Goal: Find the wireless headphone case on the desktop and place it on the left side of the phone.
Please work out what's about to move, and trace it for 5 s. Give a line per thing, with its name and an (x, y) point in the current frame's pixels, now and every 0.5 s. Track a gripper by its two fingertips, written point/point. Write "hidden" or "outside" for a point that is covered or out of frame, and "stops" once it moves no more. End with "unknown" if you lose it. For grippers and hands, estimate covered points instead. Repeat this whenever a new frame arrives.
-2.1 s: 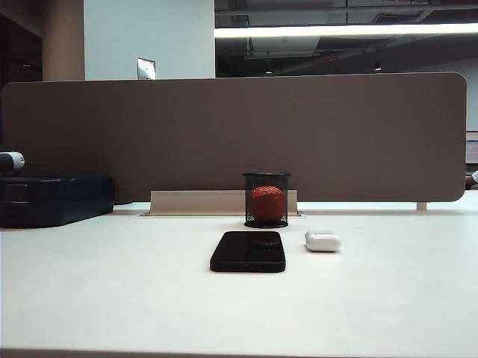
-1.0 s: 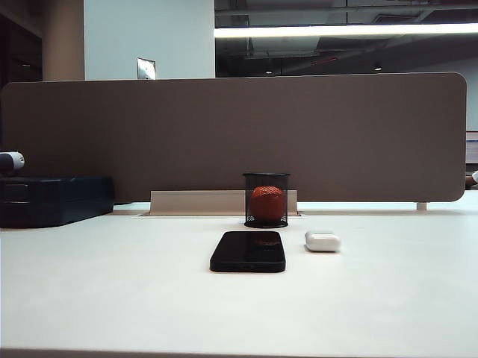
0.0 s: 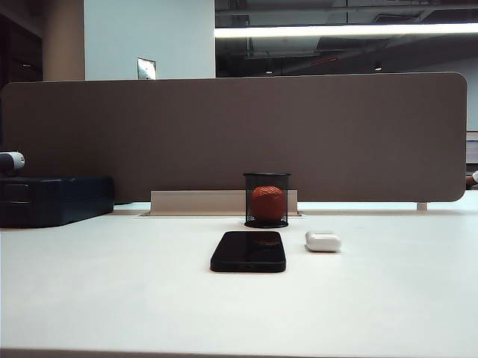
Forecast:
robot's left gripper: outside outside outside outside outside outside outside outside outside outside (30, 98)/(30, 98)
robot's right gripper: outside outside outside outside outside outside outside (345, 48)/(381, 68) (324, 118)/(372, 138) (299, 176)/(348, 185) (298, 210)/(351, 216)

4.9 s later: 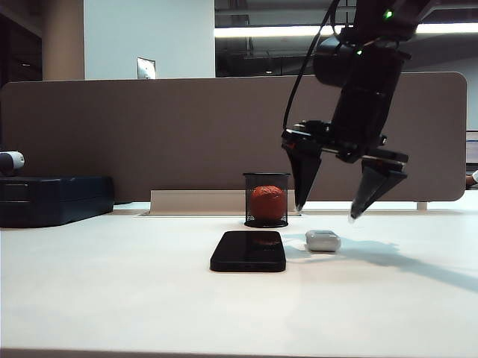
white wireless headphone case: (323, 241) (323, 241) (323, 241) (323, 241) (328, 240) (328, 241) (330, 236) (313, 201) (259, 183) (213, 181) (198, 207)
robot's left gripper: (25, 95)/(25, 95) (40, 130)/(40, 130) (40, 137)/(40, 137) stops
robot's right gripper: (300, 206)/(352, 212) (297, 225)/(350, 232) (299, 237)/(353, 240) (293, 241)/(347, 241) (309, 243)/(338, 243) (312, 242)/(336, 243) (316, 235)/(340, 235) (299, 194)/(323, 198) (243, 183)/(267, 188) (195, 161)/(219, 169) (183, 203)/(207, 210)

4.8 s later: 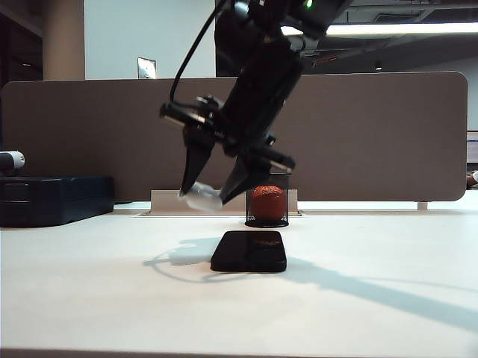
white wireless headphone case: (203, 197) (190, 222) (185, 236) (181, 242) (178, 246) stops
robot's left gripper: (40, 136)/(40, 136) (40, 136)/(40, 136) (40, 136)/(40, 136) (40, 136)/(40, 136) (40, 136)/(40, 136) (40, 136)/(40, 136) (40, 136)/(40, 136) (40, 136)/(40, 136) (35, 138)/(35, 138) (20, 142)/(20, 142) outside
robot's right gripper: (187, 192)/(211, 200) (167, 203)/(190, 211) (171, 236)/(195, 243) (169, 236)/(194, 243) (163, 233)/(197, 243) (189, 181)/(206, 188) (243, 88)/(243, 88) outside outside stops

